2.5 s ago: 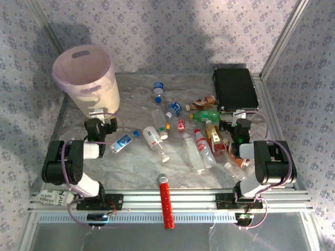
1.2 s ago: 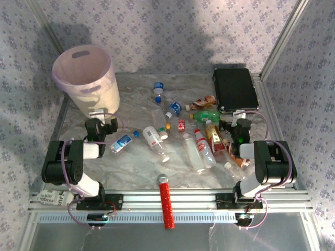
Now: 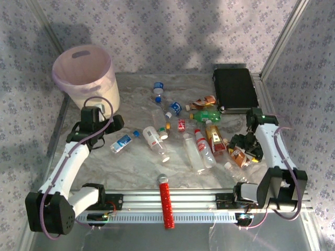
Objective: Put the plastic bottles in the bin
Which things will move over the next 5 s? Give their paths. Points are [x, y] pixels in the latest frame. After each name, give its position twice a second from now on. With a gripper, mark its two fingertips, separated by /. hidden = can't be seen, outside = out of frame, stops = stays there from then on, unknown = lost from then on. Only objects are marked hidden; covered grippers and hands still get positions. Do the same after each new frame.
brown coffee bottle: [237, 154] [234, 148] [241, 146] [244, 133] [204, 128] [164, 123] [148, 120] [148, 117] [128, 101] [102, 82] [81, 66]
robot's left gripper: [102, 126]/[120, 120] [106, 127]/[122, 121] [106, 127]/[123, 120] [110, 124]/[125, 117] [128, 116]/[140, 108] [136, 112]/[145, 104] [142, 108]/[146, 104] [142, 107]/[146, 103] [127, 80]/[131, 77] [80, 54]/[84, 49] [67, 59]/[73, 54]
robot's right gripper: [233, 151]/[251, 159] [228, 150]/[244, 157] [234, 147]/[243, 153] [237, 136]/[246, 141] [182, 120]/[190, 120] [149, 131]/[155, 128] [145, 125]/[151, 123] [144, 126]/[153, 121] [170, 109]/[183, 106] [185, 117]/[201, 117] [199, 118]/[215, 120]

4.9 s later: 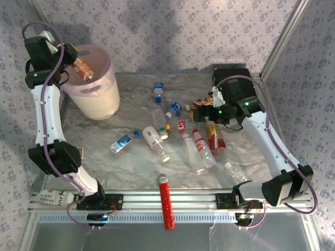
gold and red labelled bottle: [215, 139] [215, 139] [215, 139] [215, 139] [215, 139] [216, 138] [216, 137] [214, 122] [181, 116] [158, 114] [153, 114]
robot's left gripper: [66, 54]/[72, 50] [79, 68]/[86, 66] [83, 79]/[96, 76] [78, 68]/[94, 65] [73, 53]/[94, 50] [90, 87]/[109, 85] [114, 117]/[130, 113] [124, 118]/[138, 111] [139, 112]/[148, 102] [150, 115]/[157, 103] [150, 114]/[155, 105]
robot's right gripper: [195, 118]/[211, 119] [210, 118]/[226, 123] [218, 123]/[234, 130] [224, 140]/[241, 146] [212, 144]/[229, 149] [209, 143]/[225, 148] [212, 144]/[223, 147] [215, 137]/[227, 140] [177, 127]/[188, 125] [159, 128]/[168, 124] [157, 128]/[166, 123]

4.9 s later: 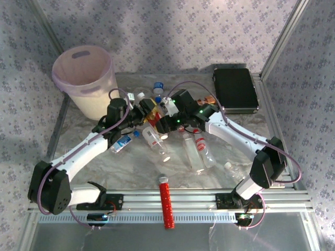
gold and red labelled bottle: [153, 113] [152, 114] [148, 104] [123, 83] [86, 62] [79, 63] [86, 73] hidden hidden hidden hidden
robot's left gripper: [150, 113]/[155, 104] [149, 113]/[154, 105] [145, 110]/[151, 103] [120, 69]/[129, 62] [78, 58]/[87, 51] [68, 56]/[78, 50] [82, 75]/[94, 71] [84, 81]/[101, 76] [77, 73]/[96, 68] [76, 64]/[101, 62] [97, 106]/[118, 102]
robot's right gripper: [157, 128]/[166, 123] [155, 129]/[168, 122] [174, 116]/[189, 111] [198, 121]/[215, 122] [203, 130]/[221, 133] [204, 133]/[222, 135] [205, 136]/[223, 139] [206, 137]/[223, 140] [196, 151]/[213, 150] [189, 160]/[201, 157] [188, 164]/[201, 161]

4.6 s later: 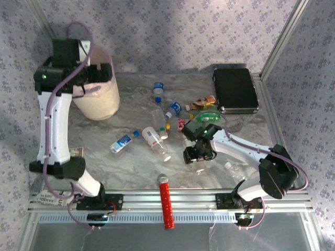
frosted bottle with white cap: [194, 154] [192, 154] [185, 145] [178, 135] [172, 126] [171, 125] [167, 121] [156, 99] [126, 69] [93, 53] [82, 58]
robot's left gripper: [82, 72]/[106, 71] [102, 111]/[123, 107] [118, 129]/[135, 123] [139, 123]/[152, 116] [160, 127]/[170, 119] [166, 123]/[173, 119] [164, 120]/[170, 116] [153, 101]/[160, 97] [119, 63]/[127, 59] [78, 49]/[88, 44] [74, 55]/[84, 52]
robot's right gripper: [189, 161]/[201, 158] [188, 164]/[201, 161] [190, 165]/[200, 162] [182, 147]/[191, 145] [169, 141]/[177, 138] [167, 140]/[175, 137] [164, 140]/[178, 134] [179, 133]/[195, 128] [196, 144]/[213, 142] [198, 148]/[215, 148] [199, 149]/[215, 149]

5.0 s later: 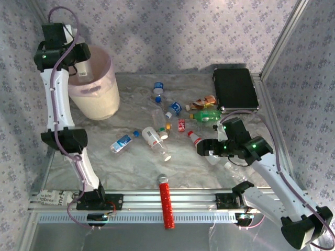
frosted bottle with white cap: [82, 58] [87, 68] hidden hidden hidden hidden hidden hidden hidden hidden hidden
clear bottle with red cap: [205, 149] [205, 149] [205, 149] [205, 149] [205, 149] [205, 149] [205, 149] [203, 149] [201, 149] [192, 136] [180, 131]
robot's left gripper: [74, 55]/[84, 52] [82, 68]/[92, 66] [84, 76]/[99, 74] [85, 77]/[104, 76] [80, 66]/[101, 65] [88, 61]/[112, 63] [107, 91]/[128, 93] [123, 124]/[140, 121] [133, 128]/[147, 122] [144, 126]/[156, 119] [167, 128]/[177, 121]
robot's right gripper: [199, 149]/[215, 149] [198, 151]/[214, 151] [199, 152]/[215, 152] [199, 152]/[216, 152] [205, 151]/[223, 150] [203, 152]/[221, 151] [200, 154]/[218, 152] [200, 158]/[212, 156] [198, 159]/[207, 158] [190, 149]/[198, 148] [176, 146]/[183, 144]

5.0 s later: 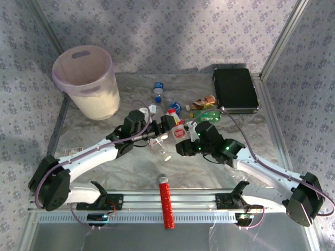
clear bottle with red cap: [180, 131] [176, 131] [172, 130] [163, 118] [126, 85] [94, 65] [81, 50] [85, 64] [90, 76] hidden hidden
robot's left gripper: [167, 128]/[177, 121] [172, 125]/[179, 119] [173, 124]/[176, 121] [162, 109]/[166, 107] [124, 76]/[129, 73] [88, 57]/[94, 53] [73, 41]/[81, 37] [78, 55]/[86, 53] [82, 66]/[93, 64] [83, 68]/[99, 66] [81, 66]/[100, 63]
robot's right gripper: [177, 146]/[183, 144] [170, 145]/[176, 142] [167, 146]/[178, 140] [175, 144]/[190, 137] [181, 145]/[196, 140] [181, 146]/[197, 141] [184, 148]/[200, 142] [184, 149]/[200, 143] [185, 150]/[201, 145] [185, 150]/[202, 146] [185, 153]/[201, 147]

